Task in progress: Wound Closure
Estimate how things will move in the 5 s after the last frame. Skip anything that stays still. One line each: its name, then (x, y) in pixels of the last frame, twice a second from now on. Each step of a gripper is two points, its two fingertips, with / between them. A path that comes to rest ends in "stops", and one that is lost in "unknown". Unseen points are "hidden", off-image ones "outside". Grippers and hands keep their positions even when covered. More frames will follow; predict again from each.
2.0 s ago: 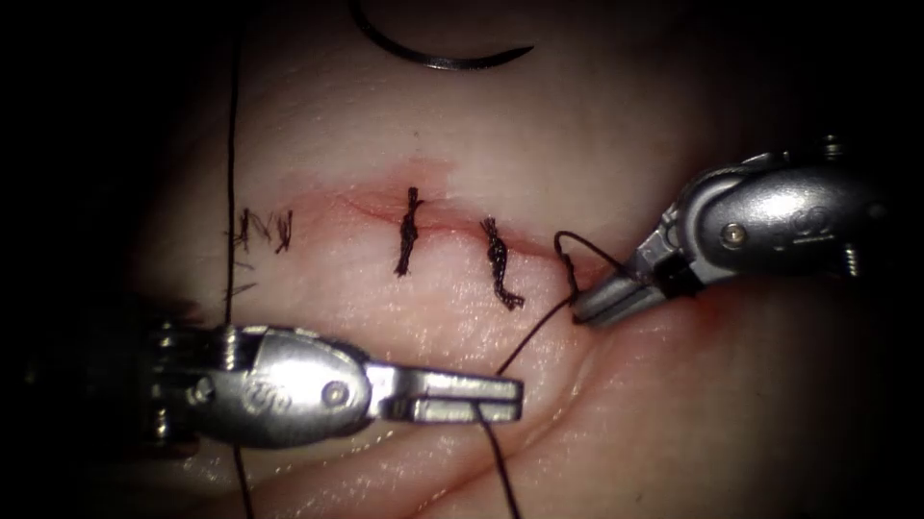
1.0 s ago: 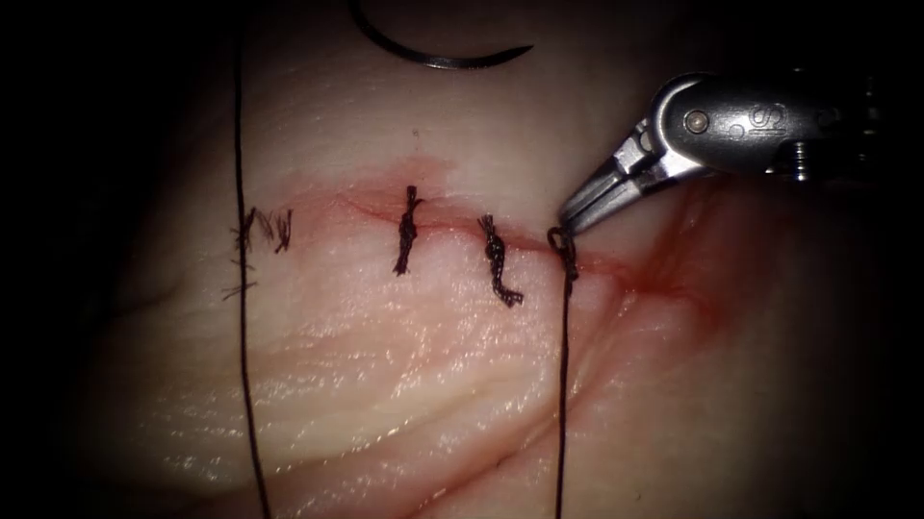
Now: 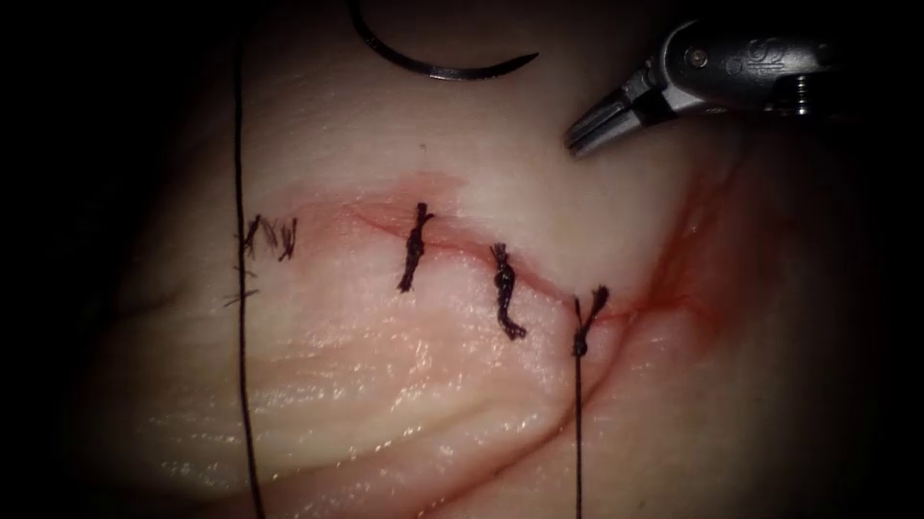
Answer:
black suture thread: (579, 425) (580, 404) (594, 382) (612, 326) (568, 277) (512, 303) (430, 346) (467, 366) (545, 415) (562, 413) (561, 405)
left gripper: outside outside outside (712, 176)/(709, 219) (624, 53)/(625, 81) (563, 101)/(563, 127) (498, 204)/(497, 228) (527, 329)/(527, 352) (593, 420)/(592, 443) (610, 426)/(607, 450) (611, 421)/(608, 446)
right gripper: (566, 140)/(575, 154) (602, 161)/(614, 215) (656, 221)/(663, 292) (602, 312)/(602, 330) (490, 328)/(490, 349) (454, 305)/(451, 328) (544, 243)/(536, 264) (588, 204)/(574, 229) (574, 219)/(547, 258) (603, 195)/(547, 249) (587, 193)/(545, 227)

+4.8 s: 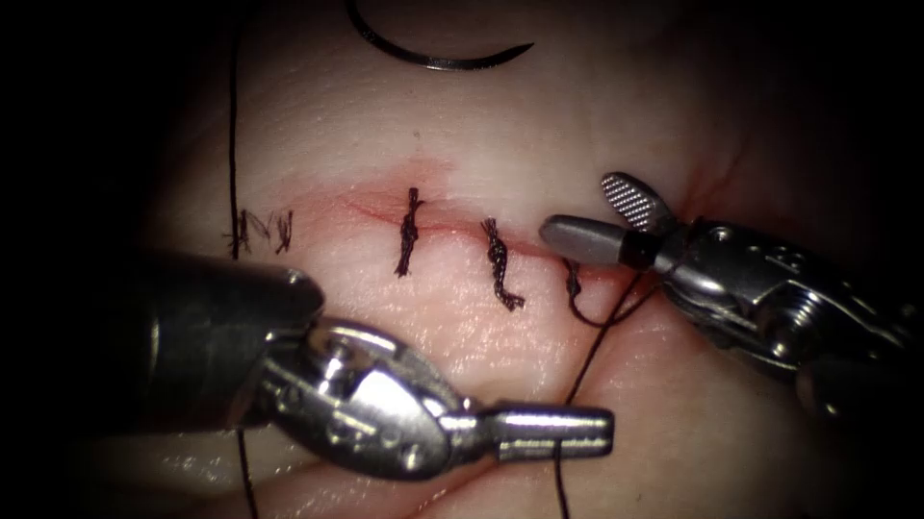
black suture thread: (563, 407) (559, 404) (488, 346) (470, 258) (467, 187) (485, 262) (404, 330) (404, 324) (397, 346) stops
left gripper: (614, 421)/(611, 447) (606, 421)/(603, 445) (540, 257)/(539, 284) (432, 114)/(432, 133) (346, 0)/(346, 13) outside outside outside outside outside outside
right gripper: (606, 179)/(543, 228) (557, 213)/(549, 225) (560, 212)/(552, 225) (565, 242)/(558, 255) (578, 270)/(572, 284) (599, 289)/(591, 305) (582, 338)/(573, 356) (559, 372)/(552, 389) (596, 222)/(531, 319) (595, 225)/(540, 321) (591, 254)/(580, 272)

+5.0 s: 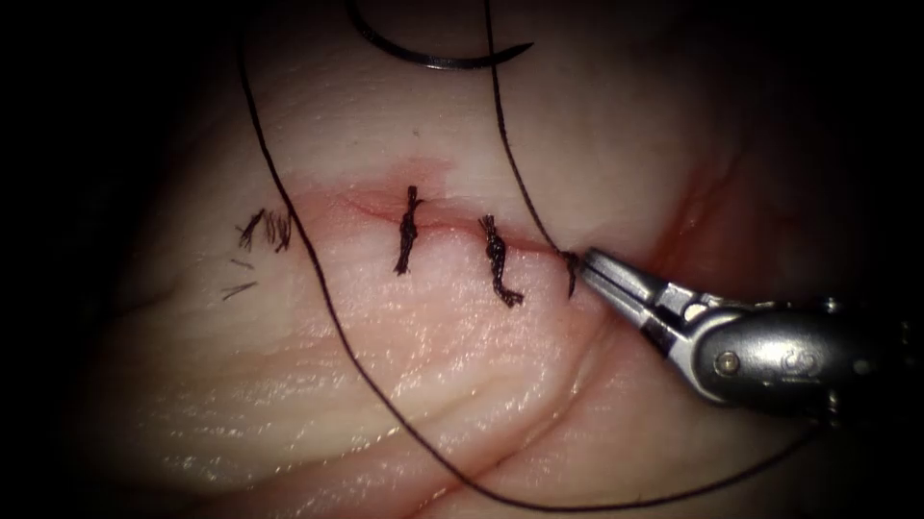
black suture thread: (397, 353) (397, 353) (397, 353) (397, 353) (370, 351) (325, 348) (284, 344) (266, 330) (260, 323) (258, 315) (255, 307)
right gripper: (591, 254)/(580, 272) (616, 231)/(557, 324) (580, 283)/(570, 298) (574, 302)/(566, 320) (573, 284)/(557, 316) (576, 240)/(545, 296) (570, 194)/(526, 271) (520, 172)/(480, 241) (508, 199)/(501, 213) (666, 234)/(659, 247) (793, 254)/(787, 266)

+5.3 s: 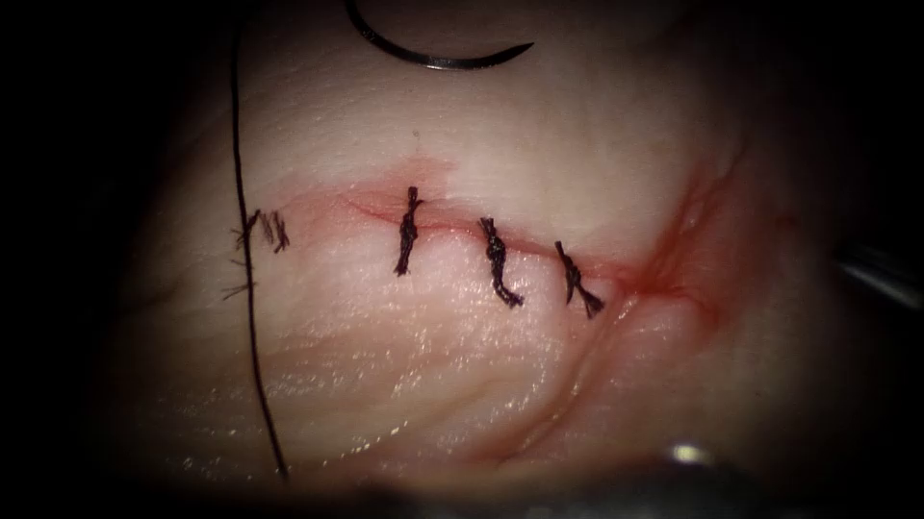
curved suture needle: (424, 58) (424, 58) (424, 58) (424, 58) (424, 58) (424, 58) (424, 57) (424, 56) (424, 55) (480, 52) (550, 48)
black suture thread: (253, 303) (253, 303) (372, 327) (455, 348) (439, 354) (422, 359) (419, 360) (419, 360) (419, 360) (421, 353) (425, 343)
left gripper: outside (840, 378)/(866, 516) (650, 308)/(639, 482) (499, 281)/(461, 466) (480, 345)/(442, 490) (461, 410)/(423, 513) (465, 312)/(438, 404) (473, 173)/(463, 262) (482, 35)/(487, 121) (537, 21)/(541, 87) (603, 39)/(601, 80)
right gripper: (840, 252)/(836, 264) (816, 255)/(794, 301) (828, 248)/(790, 310) (839, 246)/(793, 316) (834, 254)/(793, 328) (830, 262)/(794, 339) (822, 288)/(795, 351) (813, 319)/(797, 362) (804, 350)/(798, 373) (816, 325)/(812, 341) (833, 286)/(829, 299)

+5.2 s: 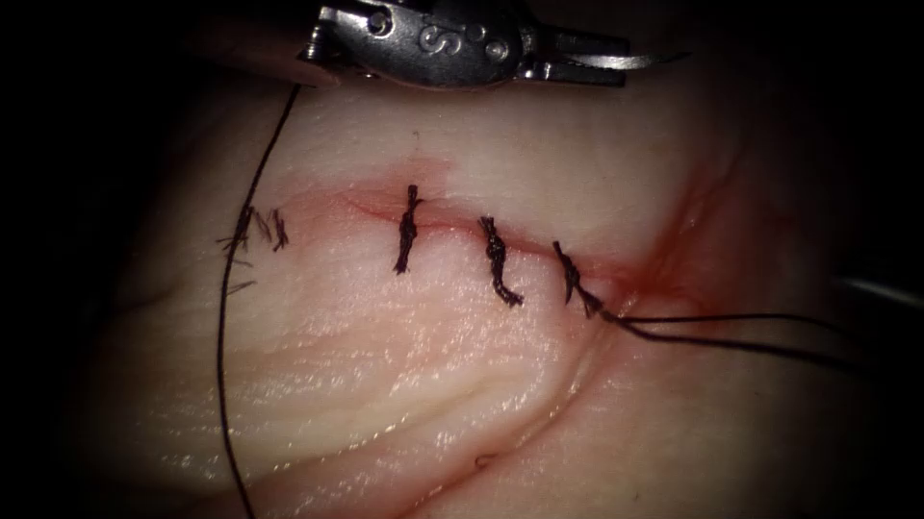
curved suture needle: (577, 46) (556, 151) (589, 187) (590, 186) (590, 186) (591, 185) (595, 144) (596, 150) (572, 138) (596, 153) (611, 164)
black suture thread: (426, 339) (419, 324) (419, 324) (421, 324) (423, 324) (426, 324) (433, 310) stops
left gripper: (630, 46)/(625, 78) (624, 206)/(616, 236) (651, 262)/(641, 294) (655, 249)/(637, 309) (660, 236)/(632, 325) (664, 223)/(628, 340) (654, 167)/(632, 288) (666, 231)/(655, 271) (628, 218)/(621, 255) (650, 242)/(641, 277) (666, 254)/(655, 288)
right gripper: (840, 271)/(836, 283) (823, 209)/(820, 248) (692, 143)/(719, 202) (645, 112)/(665, 158) (599, 81)/(610, 114) (553, 50)/(556, 71) (577, 29)/(576, 46) (572, 52)/(572, 68) (625, 45)/(619, 89) (593, 63)/(588, 104) (560, 85)/(559, 111)

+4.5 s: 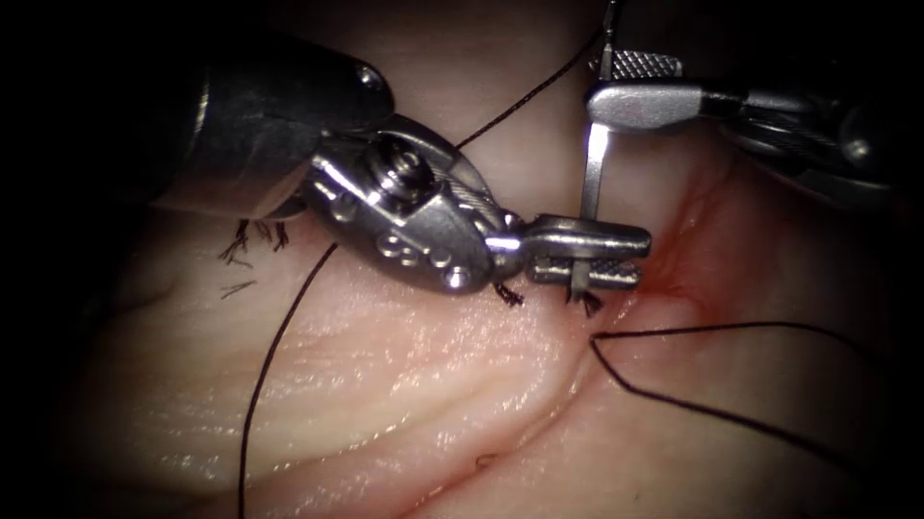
curved suture needle: (596, 153) (611, 164) (625, 185) (703, 165) (732, 179) (702, 180) (644, 176) (629, 178) (616, 188) (602, 225) (583, 300)
black suture thread: (433, 303) (433, 303) (440, 303) (455, 281) (452, 280) (439, 271) (433, 259) (433, 255) (436, 250) (445, 247) (462, 252)
left gripper: (650, 242)/(641, 277) (666, 254)/(655, 288) (635, 144)/(609, 313) (625, 178)/(621, 272) (647, 273)/(645, 291) (574, 290)/(573, 305) (550, 280)/(547, 296) (547, 279)/(544, 296) (547, 278)/(544, 295) (547, 275)/(545, 293) (541, 268)/(540, 287)
right gripper: (593, 63)/(588, 104) (560, 85)/(559, 111) (575, 110)/(572, 130) (683, 69)/(676, 93) (720, 83)/(714, 108) (690, 85)/(682, 116) (626, 86)/(613, 121) (616, 84)/(601, 118) (601, 98)/(585, 131) (578, 149)/(565, 178) (563, 234)/(552, 258)

